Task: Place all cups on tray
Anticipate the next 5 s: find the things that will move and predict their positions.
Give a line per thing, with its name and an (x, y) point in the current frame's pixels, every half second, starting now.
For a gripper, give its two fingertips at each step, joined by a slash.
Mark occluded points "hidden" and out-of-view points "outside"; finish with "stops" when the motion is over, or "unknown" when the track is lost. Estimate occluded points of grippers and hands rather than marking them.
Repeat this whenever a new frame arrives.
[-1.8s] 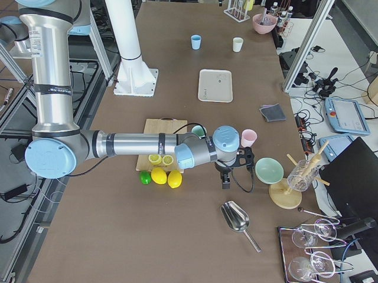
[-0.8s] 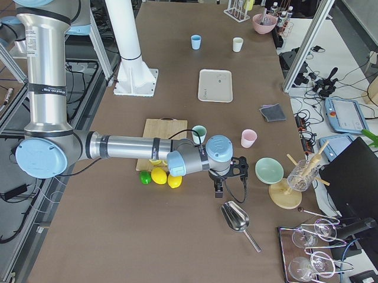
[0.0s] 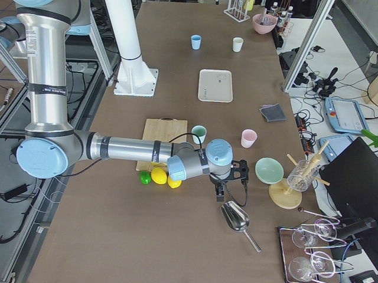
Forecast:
green cup: (199, 134) (199, 134) (199, 134) (199, 134) hidden hidden hidden hidden hidden hidden (210, 90)
robot's left gripper: outside/(216, 2) outside/(213, 1) outside/(211, 2) (215, 1)/(213, 4) (215, 4)/(213, 7) (215, 5)/(213, 8) (215, 5)/(213, 8) (215, 6)/(213, 9) (214, 10)/(213, 13) (205, 23)/(204, 28) (199, 31)/(197, 36)
robot's right gripper: (219, 176)/(220, 196) (221, 174)/(222, 194) (222, 167)/(226, 186) (218, 148)/(223, 165) (214, 133)/(217, 148) (208, 131)/(211, 146) (200, 132)/(203, 144) (200, 138)/(200, 139) (208, 123)/(208, 123) (214, 97)/(214, 97) (215, 90)/(215, 91)

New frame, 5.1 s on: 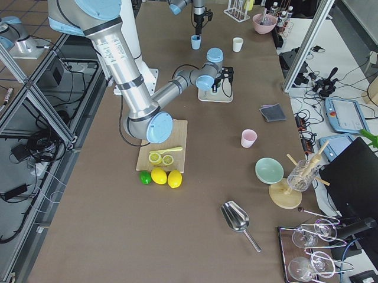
blue cup: (196, 42) (201, 46) (207, 49) (212, 61) (217, 74) stops
pink cup: (249, 138) (249, 138) (249, 138) (249, 138) (249, 138) (249, 138) (249, 138) (248, 138) (246, 128) (244, 113) (240, 99)
robot's left gripper: (199, 32)/(197, 37) (198, 36)/(197, 38) (205, 44)/(205, 44) (218, 56)/(218, 56) (215, 69)/(215, 70) (215, 67)/(215, 71) (218, 63)/(218, 70) (224, 55)/(224, 63) (234, 32)/(233, 39) (239, 26)/(239, 33) (240, 29)/(239, 35)
robot's right gripper: (214, 90)/(214, 91) (212, 88)/(212, 89) (214, 82)/(214, 90) (224, 84)/(224, 97) (231, 104)/(232, 118) (242, 127)/(241, 140) (249, 134)/(247, 147) (247, 137)/(244, 148) (244, 141)/(243, 143) (246, 123)/(246, 124) (236, 100)/(236, 100)

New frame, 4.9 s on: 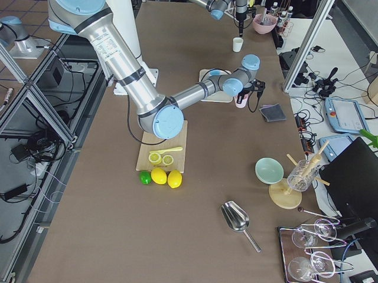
pink cup: (242, 100) (233, 93) (225, 86) (224, 86) hidden hidden hidden hidden (224, 88) stops
cream cup: (237, 44) (238, 45) (239, 46) (238, 55) (233, 61) (227, 66) (221, 71) stops
robot's left gripper: (240, 29)/(239, 35) (238, 34)/(237, 39) (238, 41)/(238, 42) (237, 50)/(237, 51) (225, 63)/(225, 63) (221, 67)/(221, 68) (231, 42)/(230, 48) (232, 21)/(229, 26) (227, 10)/(223, 15) (220, 7)/(216, 12) (218, 6)/(215, 10)
robot's right gripper: (239, 102)/(238, 103) (226, 91)/(226, 91) (222, 88)/(222, 89) (221, 89)/(221, 89) (224, 84)/(222, 92) (228, 79)/(226, 91) (233, 91)/(232, 105) (234, 119)/(235, 134) (229, 143)/(232, 160) (223, 162)/(225, 180) (220, 165)/(223, 184)

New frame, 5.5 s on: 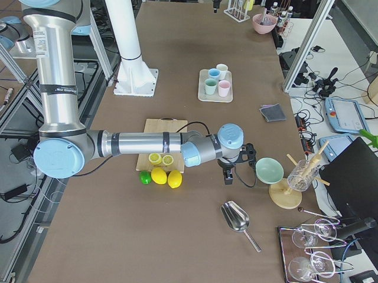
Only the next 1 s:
robot's right gripper: (224, 162)/(226, 180) (227, 157)/(229, 176) (228, 155)/(230, 174)

